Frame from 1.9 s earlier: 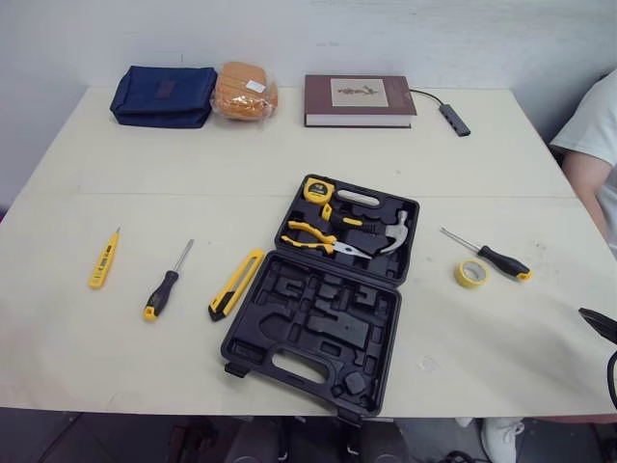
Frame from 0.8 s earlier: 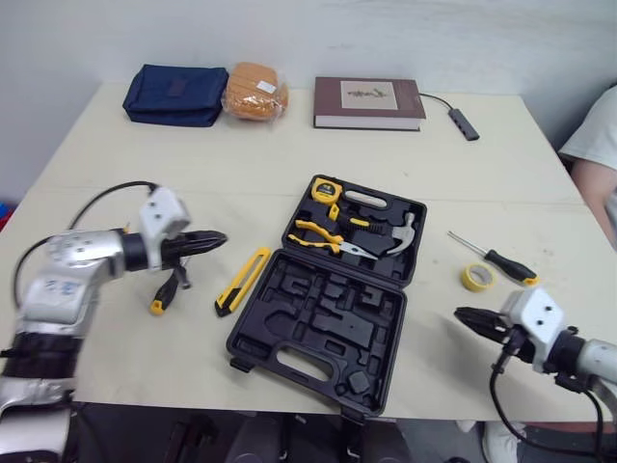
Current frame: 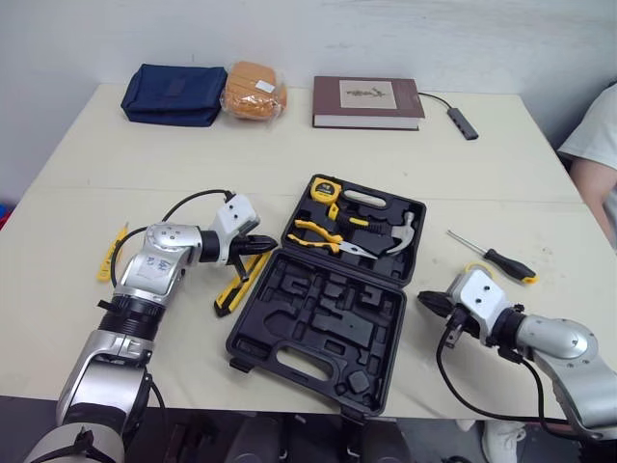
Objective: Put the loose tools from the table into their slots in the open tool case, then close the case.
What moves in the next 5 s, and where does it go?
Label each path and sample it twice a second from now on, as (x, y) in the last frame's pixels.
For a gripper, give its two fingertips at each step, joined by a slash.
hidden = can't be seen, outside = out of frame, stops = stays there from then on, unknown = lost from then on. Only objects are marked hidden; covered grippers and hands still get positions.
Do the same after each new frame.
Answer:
black plastic tool case: (328, 294) (334, 296) (343, 300) (344, 302) (337, 302) stops
left gripper: (279, 244)/(277, 241) (284, 249)/(282, 246) (283, 266)/(281, 263) (279, 277)/(277, 273) (222, 281)/(209, 265) (146, 287)/(114, 253) outside outside (136, 283)/(95, 267) (155, 292)/(125, 282) (174, 302)/(154, 297)
right gripper: (417, 297)/(419, 293) (406, 290)/(408, 287) (406, 283)/(408, 279) (404, 278)/(406, 274) (441, 284)/(455, 264) (501, 293)/(532, 250) outside outside (396, 287)/(415, 218) (392, 297)/(408, 230) (388, 308)/(402, 242)

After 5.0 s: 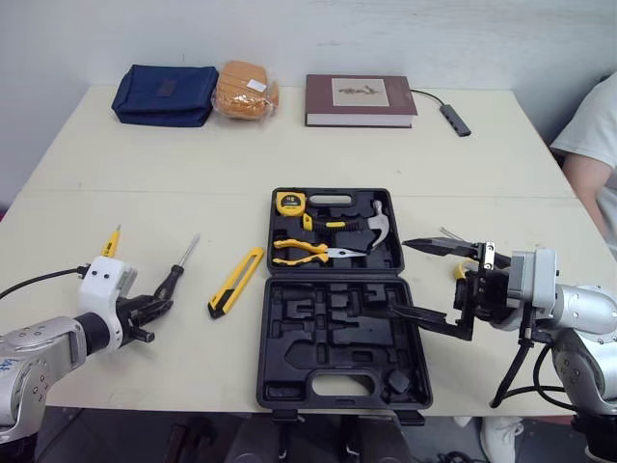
black and yellow flathead screwdriver: (170, 282) (268, 245) (314, 280) (318, 293) (316, 289) (316, 287) (316, 289) stops
left gripper: (174, 302)/(154, 297) (247, 272)/(241, 254) (283, 292)/(284, 275) (289, 300)/(292, 282) (289, 298)/(291, 280) (290, 297)/(292, 280) (294, 297)/(296, 278) (302, 293)/(302, 273) (325, 275)/(323, 269) (327, 286)/(325, 282) (327, 289)/(325, 285)
right gripper: (388, 308)/(402, 242) (415, 312)/(433, 253) (423, 316)/(444, 259) (421, 323)/(444, 266) (418, 317)/(442, 260) (415, 312)/(440, 255) (414, 314)/(438, 260) (414, 320)/(437, 266) (414, 321)/(437, 267) (417, 329)/(441, 276) (418, 330)/(441, 276)

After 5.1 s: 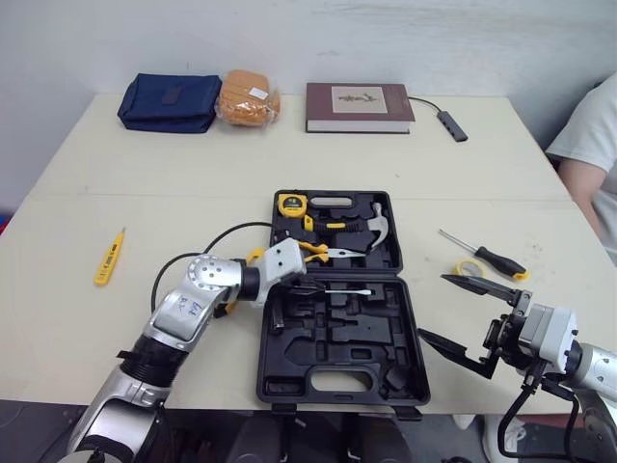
black and yellow Phillips screwdriver: (494, 258) (494, 258) (494, 258) (494, 258) (494, 258) (494, 258) (494, 258) (494, 258) (485, 253) (495, 229) (448, 246)
left gripper: (327, 288)/(325, 285) (324, 286)/(322, 281) (317, 263)/(314, 257) (155, 292)/(133, 274) (40, 319)/(0, 308) (73, 307)/(43, 291) (172, 303)/(152, 270) (271, 300)/(260, 249) (294, 302)/(285, 248) (300, 303)/(298, 243) (287, 312)/(290, 253)
right gripper: (417, 330)/(441, 276) (423, 326)/(448, 273) (439, 325)/(463, 272) (554, 333)/(578, 288) (603, 335)/(615, 299) outside outside (483, 267)/(506, 242) (485, 267)/(504, 250) (501, 248)/(518, 232) (461, 263)/(471, 240)

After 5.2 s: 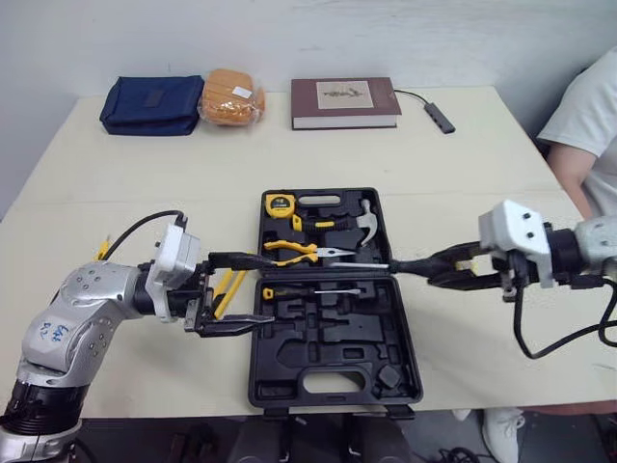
black and yellow Phillips screwdriver: (410, 266) (360, 300) (354, 308) stops
left gripper: (276, 318)/(279, 263) (255, 333)/(254, 277) (258, 341)/(256, 285) (257, 344)/(255, 287) (255, 346)/(253, 290) (255, 346)/(253, 291) (253, 344)/(250, 290) (257, 338)/(252, 284) (230, 326)/(217, 277) (178, 312)/(155, 272) (137, 299)/(106, 273)
right gripper: (427, 282)/(433, 255) (380, 316)/(380, 292) (373, 318)/(374, 298) (368, 308)/(367, 288) (362, 298)/(361, 278) (349, 299)/(348, 286) (337, 308)/(338, 303) (333, 309)/(334, 304) (372, 306)/(374, 296) (440, 301)/(443, 284) (454, 281)/(472, 254)

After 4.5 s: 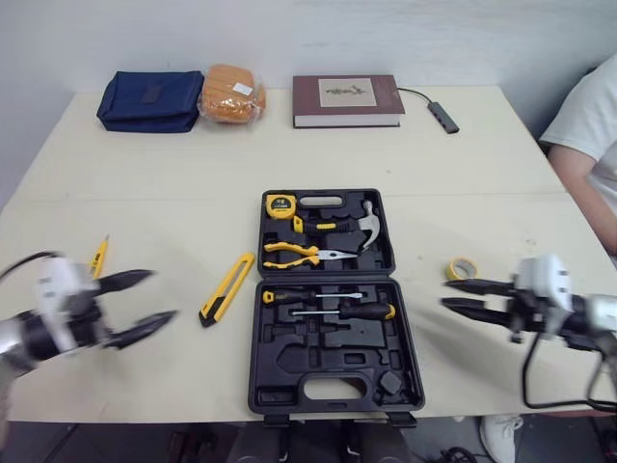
yellow voltage tester pen: (103, 261) (103, 261) (103, 261) (102, 262) (97, 265) (92, 267) (119, 241) (216, 235) (300, 294) (303, 323) (304, 319)
left gripper: (178, 312)/(155, 272) (137, 299)/(106, 273) (96, 286)/(57, 273) (67, 276)/(23, 274) (89, 275)/(54, 274) (105, 273)/(80, 273) (124, 253)/(109, 248) (212, 253)/(200, 239) (289, 308)/(281, 287) (290, 332)/(287, 312) (293, 327)/(293, 308)
right gripper: (440, 301)/(443, 284) (454, 281)/(472, 254) (469, 262)/(500, 224) (471, 248)/(511, 200) (426, 259)/(454, 199) (390, 270)/(409, 201) (408, 286)/(427, 222) (435, 307)/(453, 245) (436, 319)/(452, 258) (434, 338)/(449, 276) (435, 348)/(449, 286)

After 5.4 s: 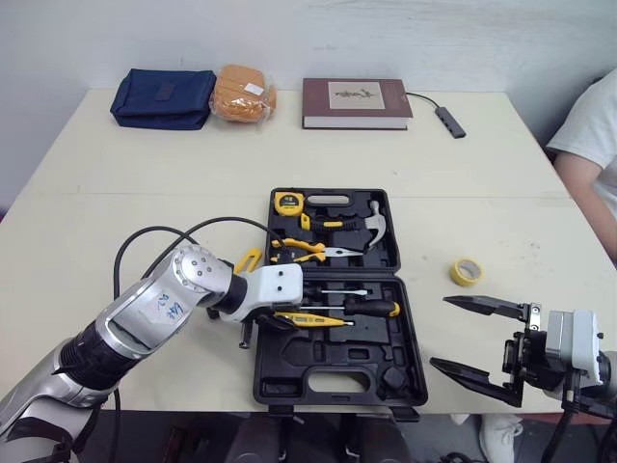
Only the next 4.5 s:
left gripper: (298, 328)/(298, 309) (301, 338)/(300, 306) (314, 308)/(313, 297) (316, 312)/(314, 308) (314, 314)/(312, 310) (314, 317)/(312, 313) (314, 320)/(312, 317) (290, 317)/(283, 309) (166, 288)/(136, 260) (54, 302)/(21, 288)
right gripper: (430, 361)/(443, 298) (424, 354)/(438, 293) (419, 356)/(432, 295) (419, 352)/(433, 292) (420, 343)/(435, 284) (422, 344)/(437, 285) (423, 347)/(438, 289) (447, 346)/(464, 289) (564, 328)/(591, 277) outside

